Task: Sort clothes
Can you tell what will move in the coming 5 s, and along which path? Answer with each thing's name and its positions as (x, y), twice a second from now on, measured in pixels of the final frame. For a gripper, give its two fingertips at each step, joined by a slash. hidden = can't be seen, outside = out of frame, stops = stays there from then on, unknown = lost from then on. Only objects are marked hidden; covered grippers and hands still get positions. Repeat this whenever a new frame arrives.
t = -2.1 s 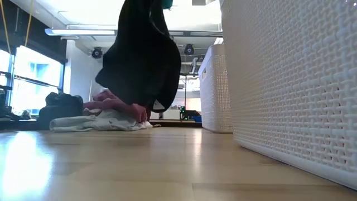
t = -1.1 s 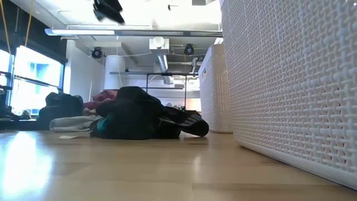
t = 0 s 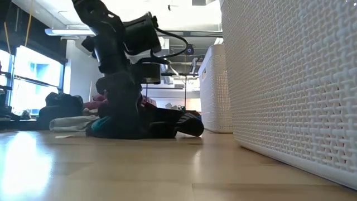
black Puma boxer briefs: (142, 118) (128, 105) (139, 23) (121, 26) (133, 22) (146, 18) (116, 43) (86, 68) (90, 84) (94, 99) (96, 107)
teal sock: (102, 125) (100, 77) hidden hidden hidden hidden hidden hidden hidden hidden hidden
robot's left gripper: (130, 141)/(128, 142) (131, 71)/(131, 71) outside outside outside (126, 2)/outside (121, 5)/outside outside outside outside outside
robot's right gripper: outside outside outside outside outside outside outside (110, 16)/(110, 17) (109, 81)/(118, 87) (132, 64)/(146, 75) (134, 120)/(145, 124)

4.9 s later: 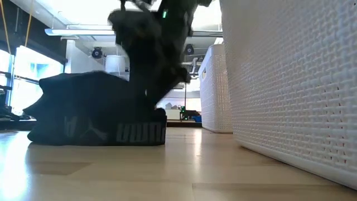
black Puma boxer briefs: (98, 112) (91, 89) (85, 67) (87, 58) (95, 100) (95, 108) (88, 111) (80, 76) (92, 25) (172, 12) (220, 3)
teal sock: hidden hidden (118, 59) (101, 17) hidden (115, 130) hidden (84, 118) (31, 128) stops
robot's right gripper: (134, 106)/(147, 112) (124, 44)/(124, 45) outside outside (115, 56)/(128, 68) (96, 56)/(108, 68) (102, 120)/(108, 120) outside outside outside outside

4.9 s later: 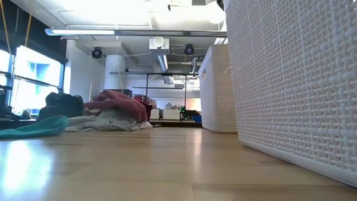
black Puma boxer briefs: (220, 3) hidden hidden (210, 4) hidden (197, 3) (171, 16) (159, 31) hidden hidden hidden
robot's right gripper: outside outside outside outside outside outside outside outside outside (256, 20)/(256, 20) (276, 65)/(277, 64)

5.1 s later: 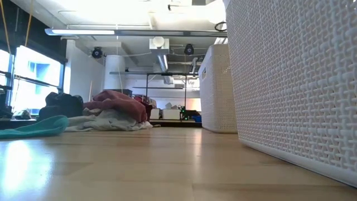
white garment: hidden hidden hidden hidden hidden hidden hidden (214, 11) (228, 14) hidden hidden
robot's right gripper: (277, 67)/(278, 67) (249, 43)/(256, 51) (258, 84)/(268, 85) (259, 88)/(259, 88) (248, 8)/(248, 8) outside outside outside outside outside outside

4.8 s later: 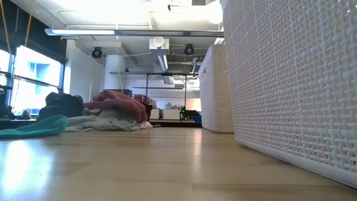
white woven plastic basket: (231, 90) (231, 90) (231, 90) (231, 90) (231, 90) (231, 90) (231, 90) (231, 90) (230, 89) (226, 87) (219, 81)
robot's left gripper: outside outside outside (181, 16)/(184, 8) (171, 27)/(174, 23) (166, 32)/(169, 29) (166, 33)/(169, 29) (198, 16)/(199, 8) (221, 45)/(224, 40) (223, 42)/(223, 38) (209, 24)/(208, 19)
robot's right gripper: outside outside outside outside (239, 36)/(248, 39) (237, 82)/(240, 82) (239, 56)/(243, 59) outside/(267, 1) outside outside outside

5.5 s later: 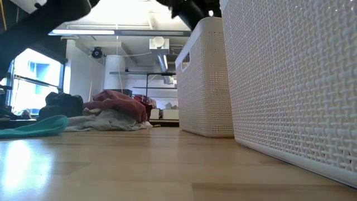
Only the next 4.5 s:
robot's left gripper: (232, 58)/(233, 57) (221, 106)/(221, 107) (223, 88)/(223, 89) (218, 6)/(218, 6) outside outside outside outside outside outside

